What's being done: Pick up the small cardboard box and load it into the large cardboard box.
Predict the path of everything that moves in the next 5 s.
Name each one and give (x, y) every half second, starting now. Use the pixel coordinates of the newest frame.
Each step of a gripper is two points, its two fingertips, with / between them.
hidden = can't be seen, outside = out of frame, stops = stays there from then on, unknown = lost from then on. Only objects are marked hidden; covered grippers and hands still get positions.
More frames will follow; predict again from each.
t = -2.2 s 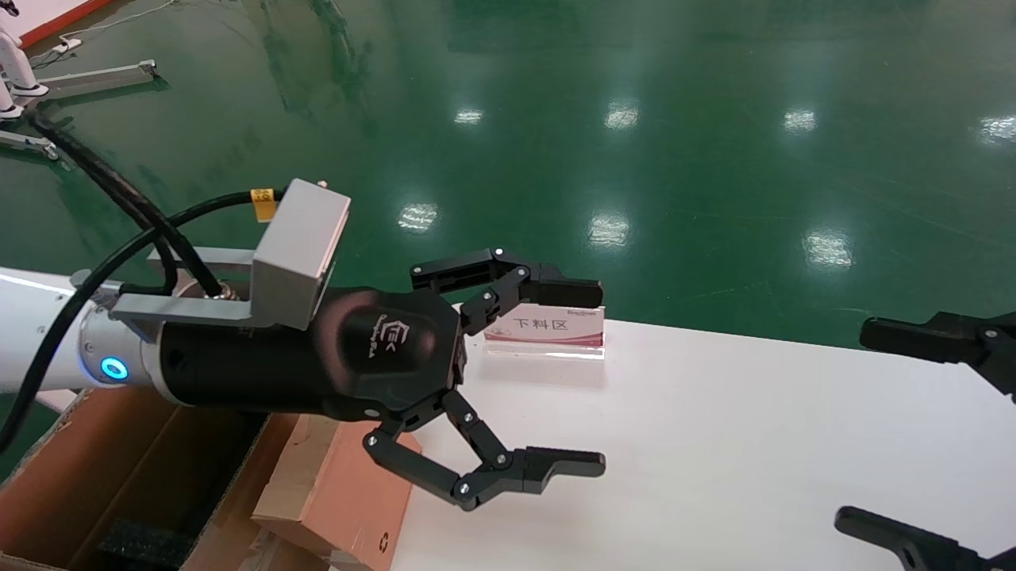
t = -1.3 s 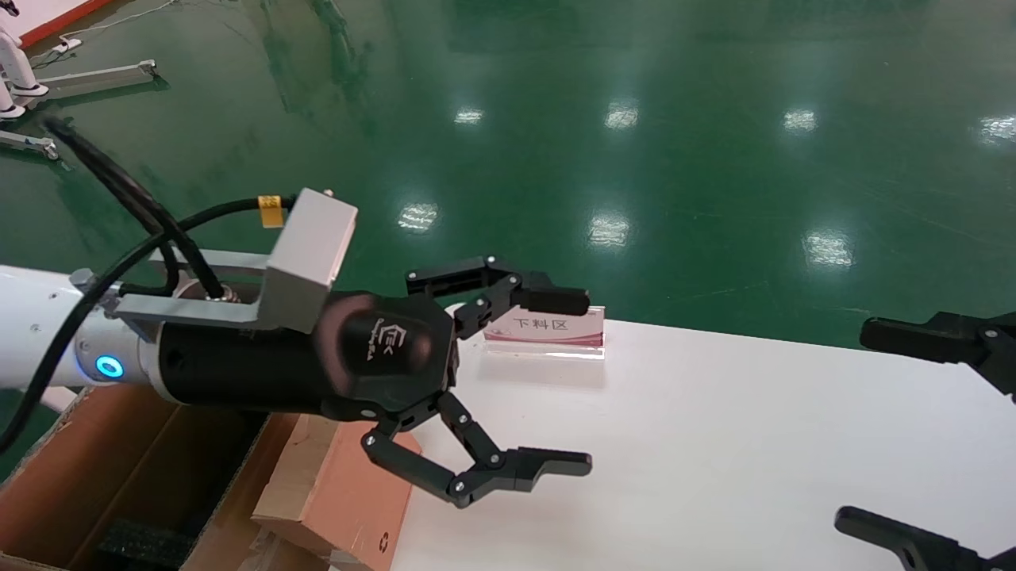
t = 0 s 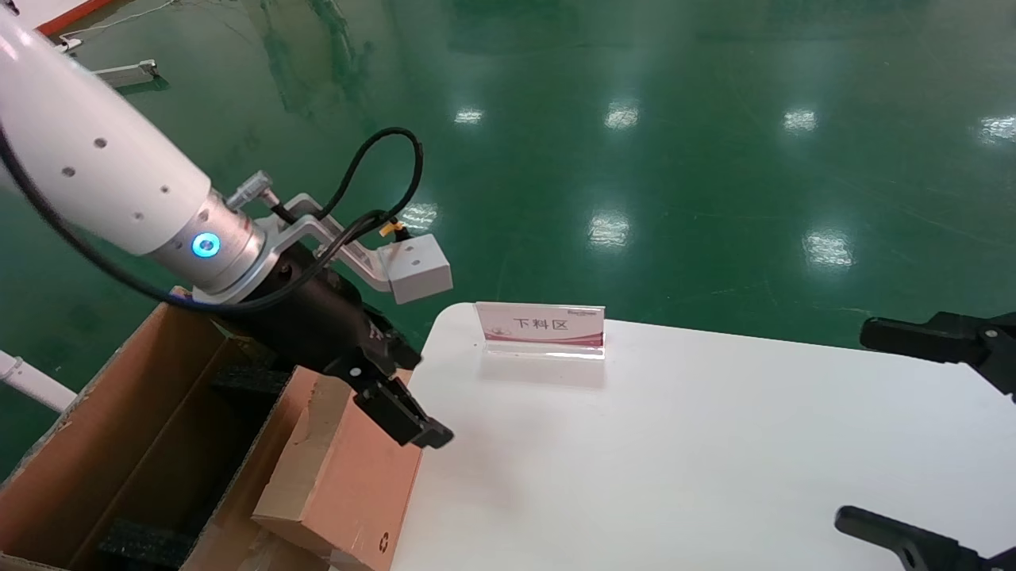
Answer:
small cardboard box: (338, 465) (338, 465) (338, 465) (338, 465) (338, 465) (338, 465) (338, 465) (336, 465) (355, 423) (324, 323) (262, 186)
robot's left gripper: (444, 438)/(427, 372) (383, 412)/(347, 360) (362, 445)/(316, 403) (352, 469)/(302, 433) (350, 482)/(299, 447) (350, 485)/(299, 451) (349, 485)/(301, 453) (345, 483)/(310, 459) (353, 443)/(330, 427) (343, 307)/(328, 294) (240, 219)/(223, 203)
robot's right gripper: (971, 539)/(985, 365) (971, 539)/(985, 365) (971, 539)/(985, 365) (971, 539)/(985, 365) (971, 539)/(985, 365) (971, 539)/(985, 365) (970, 537)/(984, 365) (952, 512)/(965, 376) (933, 469)/(942, 400) (929, 441)/(931, 423) (929, 435)/(930, 428)

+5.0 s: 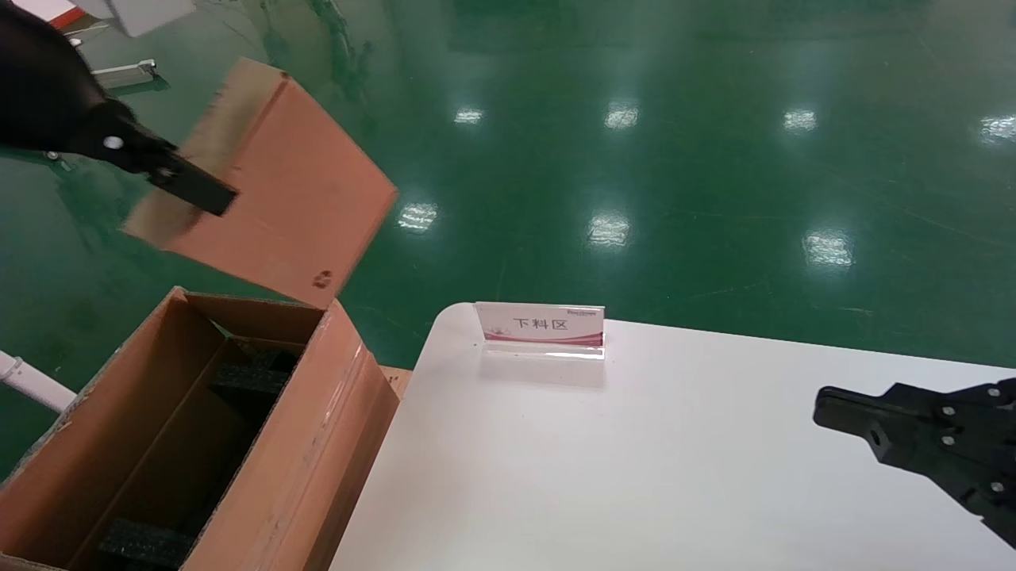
small cardboard box: (262, 186) (123, 297) (36, 383) (43, 400) (84, 403) (106, 404) (100, 411) (84, 421) (78, 432) (78, 439) (79, 443)
robot's left gripper: (240, 219)/(223, 203) (101, 318)/(81, 301) outside (17, 402)/outside (74, 412)/(55, 402) (105, 415)/(86, 407) (100, 421)/(81, 413) (80, 431)/(61, 423) (78, 443)/(59, 434) (74, 447)/(56, 438) (75, 451)/(57, 442)
robot's right gripper: (929, 435)/(930, 428) (929, 440)/(931, 423) (933, 468)/(941, 401) (952, 512)/(966, 376) (969, 536)/(983, 365) stops

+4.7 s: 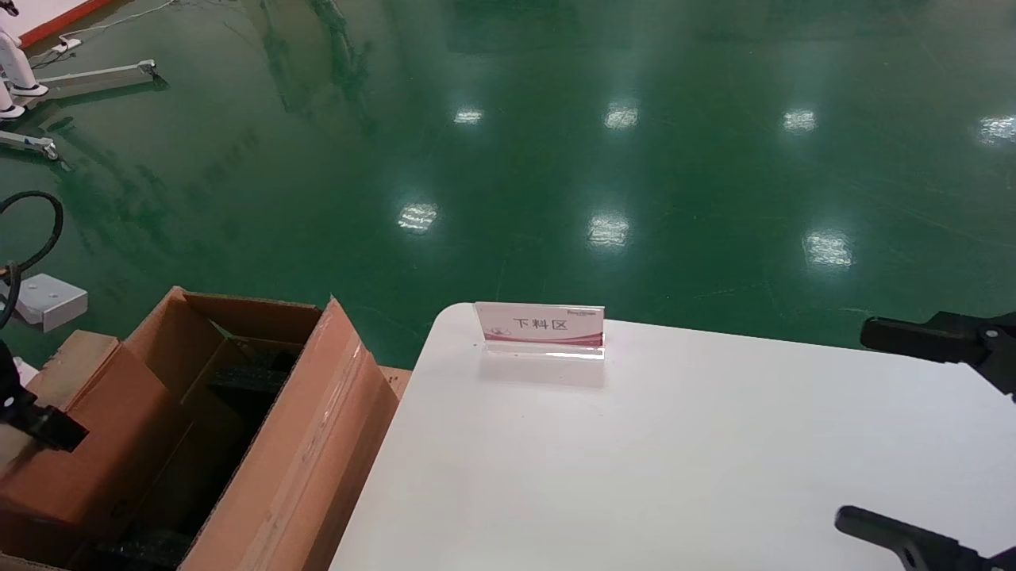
small cardboard box: (78, 441) (79, 444) (89, 438) (98, 427) (107, 415) (112, 418) (115, 431) (117, 444) (133, 451) (159, 455) (186, 463)
robot's left gripper: (73, 449)/(55, 439) (78, 451)/(61, 442) (90, 435)/(74, 428) (104, 405)/(89, 398) (113, 404)/(99, 396) (119, 424)/(105, 416) (119, 440)/(106, 433) (116, 453)/(102, 446) (114, 458)/(101, 451) (116, 460)/(96, 450) (143, 444)/(103, 423)

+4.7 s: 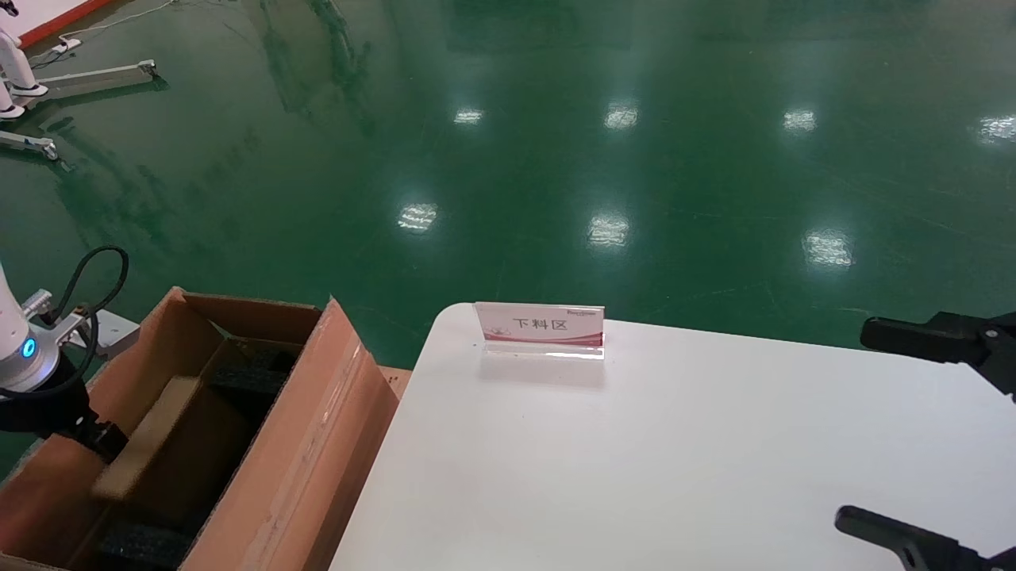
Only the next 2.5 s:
small cardboard box: (170, 457) (196, 467) (218, 474) stops
robot's left gripper: (122, 460)/(93, 446) (170, 418)/(126, 391) (242, 358)/(200, 318) (293, 336)/(258, 285) (307, 331)/(276, 275) (339, 335)/(315, 274)

